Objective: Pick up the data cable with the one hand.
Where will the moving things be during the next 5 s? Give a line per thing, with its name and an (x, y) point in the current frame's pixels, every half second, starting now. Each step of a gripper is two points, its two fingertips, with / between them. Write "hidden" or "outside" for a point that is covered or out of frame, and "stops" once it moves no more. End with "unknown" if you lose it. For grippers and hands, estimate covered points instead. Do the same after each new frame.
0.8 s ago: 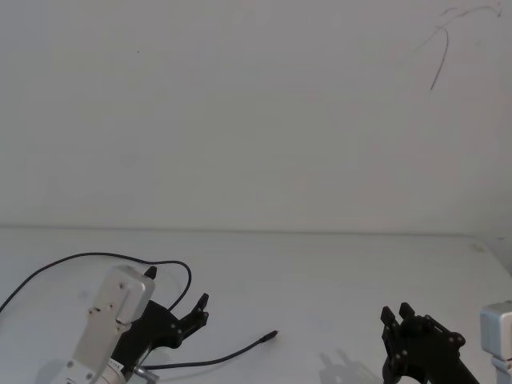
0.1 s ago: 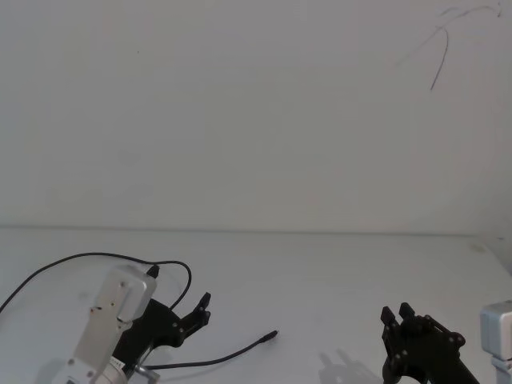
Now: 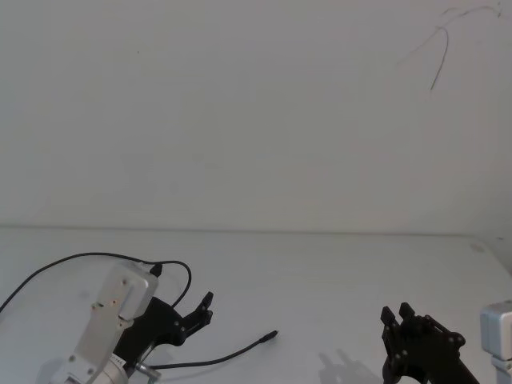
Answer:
black data cable: (147, 309) (147, 309) (147, 309) (147, 309) (147, 309) (147, 309) (147, 311) (146, 310) (146, 306) (152, 299) (160, 296)
robot's left gripper: (160, 266)/(208, 296) (186, 262)/(229, 300) (210, 279)/(241, 325) (212, 312)/(232, 363) (214, 322)/(232, 371) (214, 335)/outside (205, 343)/outside (203, 354)/(211, 373) (204, 361)/(206, 365) (220, 337)/(221, 341) (229, 317)/(230, 320)

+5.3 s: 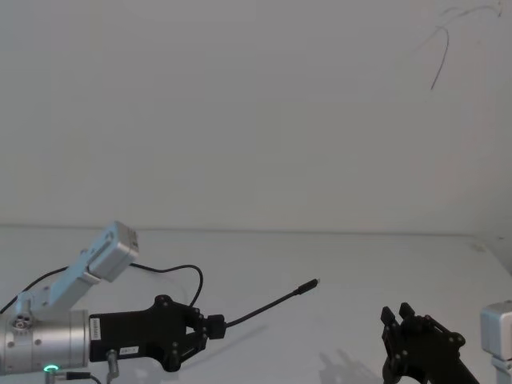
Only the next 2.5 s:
robot's left gripper: (224, 322)/(225, 326) (220, 331)/(221, 335) (219, 334)/(220, 338) stops
robot's right gripper: (386, 315)/(400, 311) (385, 298)/(399, 294) (373, 234)/(388, 230) (361, 200)/(376, 196) (346, 204)/(361, 199) (332, 215)/(347, 210)

